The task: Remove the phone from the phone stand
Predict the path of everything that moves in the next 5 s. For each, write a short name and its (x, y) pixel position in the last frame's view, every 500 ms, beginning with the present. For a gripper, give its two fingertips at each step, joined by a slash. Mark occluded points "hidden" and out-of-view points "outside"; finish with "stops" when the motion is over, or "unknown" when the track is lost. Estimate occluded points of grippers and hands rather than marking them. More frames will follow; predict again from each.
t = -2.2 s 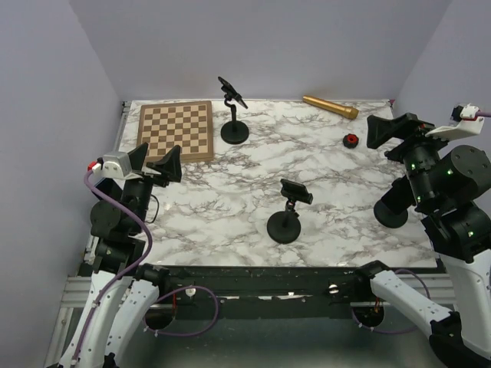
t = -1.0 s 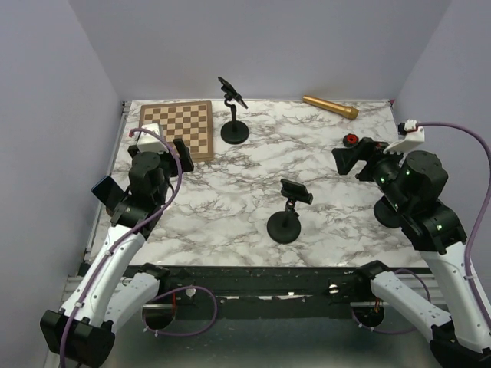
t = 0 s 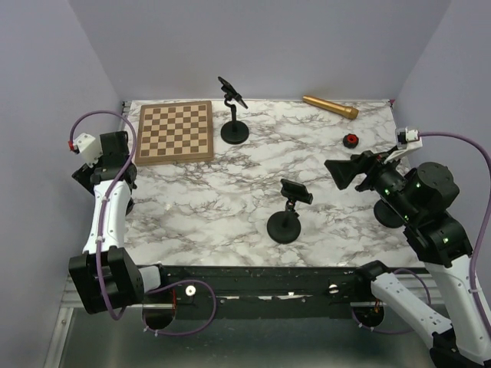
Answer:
blue-edged phone: hidden hidden hidden hidden hidden hidden (103, 181) (138, 177) (171, 188) (167, 191) (164, 194)
robot's left gripper: (95, 189)/(114, 170) (93, 195)/(109, 174) (95, 196)/(113, 176) (97, 201)/(116, 184) (100, 196)/(117, 183) (99, 194)/(117, 180) (97, 185)/(118, 171) (151, 164)/(173, 163) (161, 177)/(181, 179) (157, 182)/(177, 185) (154, 185)/(173, 187)
robot's right gripper: (327, 160)/(350, 155) (318, 157)/(339, 154) (313, 152)/(332, 151) (312, 151)/(330, 151) (311, 152)/(329, 151) (309, 151)/(328, 151) (306, 150)/(325, 151) stops

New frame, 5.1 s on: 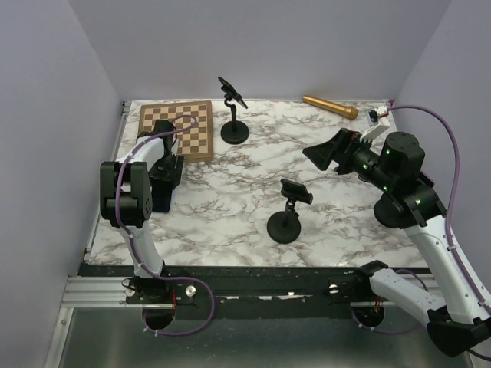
black phone: (296, 191) (296, 191) (296, 191) (296, 191) (296, 191) (296, 191) (296, 191) (297, 192) (298, 197) (283, 195) hidden
black round-base phone stand: (288, 215) (288, 215) (288, 215) (288, 215) (288, 215) (288, 215) (288, 215) (287, 215) (282, 213) (269, 210) (269, 210)
robot's left gripper: (154, 185)/(173, 187) (152, 182)/(175, 185) (159, 163)/(185, 166) (206, 157)/(230, 168) (248, 199)/(270, 211) (260, 198)/(285, 209) (223, 200)/(248, 207) (216, 205)/(240, 210) (216, 205)/(240, 210) (219, 202)/(243, 208) (244, 193)/(269, 197)
robot's right gripper: (305, 149)/(324, 150) (305, 152)/(325, 153) (306, 158)/(327, 160) (311, 171)/(335, 174) (320, 166)/(345, 171) (303, 173)/(325, 168) (281, 201)/(301, 189) (293, 187)/(302, 182) (298, 186)/(300, 185) (267, 183)/(292, 179) (291, 164)/(319, 165)

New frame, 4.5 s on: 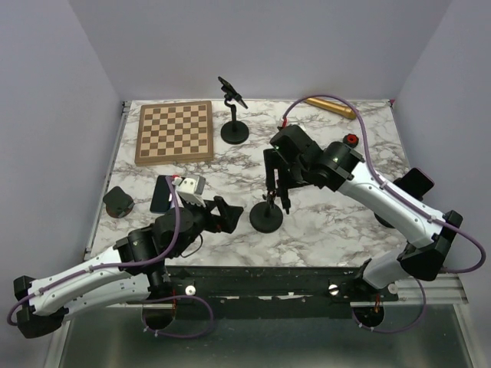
black phone: (283, 195) hidden hidden hidden hidden hidden (293, 206) (302, 208) (313, 205) (319, 203) (322, 202)
black round-base phone stand: (269, 210) (269, 210) (269, 210) hidden hidden hidden hidden (297, 218) (307, 217) stops
robot's left gripper: (218, 202)/(242, 208) (242, 194)/(268, 198) (271, 204)/(298, 204) (280, 203)/(303, 203) (279, 201)/(294, 203) (280, 203)/(288, 205) (281, 220)/(285, 226) (295, 216)/(297, 223) (309, 212)/(311, 218) (308, 208)/(312, 220) (287, 209)/(295, 230)
robot's right gripper: (268, 183)/(293, 179) (288, 165)/(317, 166) (326, 161)/(352, 166) (340, 164)/(366, 170) (330, 166)/(358, 169) (321, 170)/(350, 172) (315, 175)/(344, 176) (315, 183)/(343, 184) (321, 184)/(349, 187) (319, 193)/(348, 194) (312, 199)/(340, 199)

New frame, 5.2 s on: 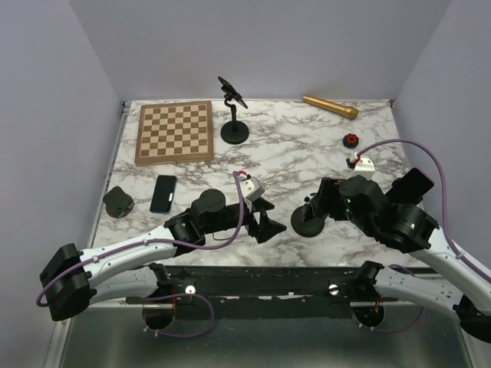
black phone: (322, 202) (321, 202) (319, 202) (319, 202) (318, 201) (317, 201) (316, 201) (315, 201) (306, 200) (302, 202) (302, 205)
black round-base phone stand: (310, 216) (310, 216) (310, 216) (310, 216) (308, 216) (308, 216) (308, 216) (308, 216) (295, 217) stops
robot's left gripper: (276, 208)/(287, 227) (273, 208)/(286, 225) (275, 208)/(289, 224) (285, 209)/(293, 219) (306, 205)/(312, 215) (307, 207)/(314, 217) (307, 208)/(313, 216) (308, 211)/(311, 216) (298, 209)/(302, 214) (289, 209)/(292, 214) (291, 211)/(293, 216)
robot's right gripper: (312, 200)/(339, 200) (310, 199)/(334, 200) (308, 199)/(334, 199) (310, 198)/(333, 198) (306, 199)/(329, 197) (306, 199)/(330, 197) (306, 199)/(329, 197) (306, 198)/(329, 197) (299, 194)/(322, 191) (287, 196)/(307, 186) (285, 201)/(303, 187)

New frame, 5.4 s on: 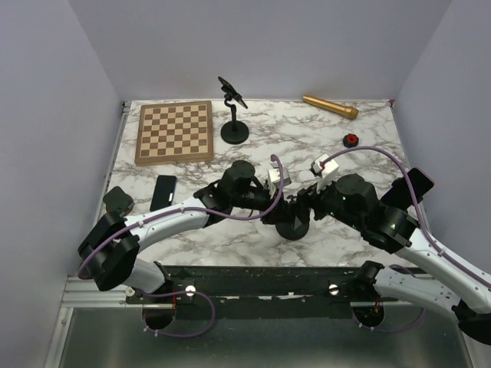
black phone: (302, 209) (304, 211) (307, 211) (304, 206) (292, 191) (288, 189) (282, 187) (233, 183) (202, 189) (194, 190) (192, 192)
robot's left gripper: (293, 214)/(295, 219) (294, 212)/(296, 218) (290, 208)/(293, 218) (271, 197)/(279, 221) (269, 187)/(288, 206) (276, 188)/(284, 194) (282, 193)/(283, 193) (237, 189)/(237, 189) (196, 198)/(196, 198) (194, 191)/(194, 190) (191, 194)/(192, 194)
robot's right gripper: (288, 205)/(306, 192) (279, 218)/(292, 202) (286, 215)/(298, 199) (297, 192)/(314, 183) (284, 167)/(305, 168) (280, 169)/(300, 171) (274, 172)/(294, 173) (289, 164)/(313, 166) (296, 169)/(321, 170) (298, 173)/(321, 173) (297, 174)/(321, 173)

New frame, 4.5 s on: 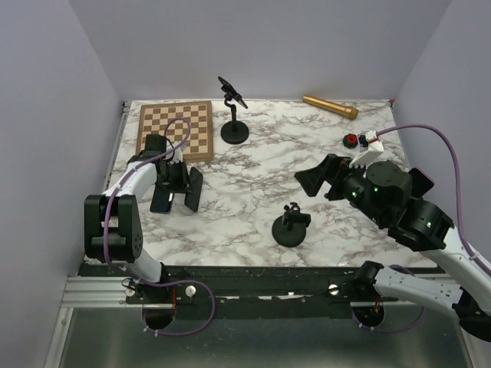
tall black phone stand: (234, 117) (234, 117) (234, 117) (234, 117) (234, 117) (234, 117) (234, 117) (234, 117) (234, 117) (234, 121) (238, 147)
slim dark phone: (233, 92) (233, 92) (233, 92) (233, 92) (233, 92) (233, 92) (233, 92) (233, 92) (233, 92) (236, 99) (245, 126)
robot's left gripper: (194, 190)/(195, 190) (191, 194)/(191, 194) (189, 193)/(191, 192) (181, 195)/(189, 194) (173, 186)/(186, 183) (185, 139)/(204, 130) (208, 99)/(224, 83) (216, 94)/(233, 80) (222, 88)/(235, 80) (229, 88)/(230, 87) (236, 115)/(237, 115)

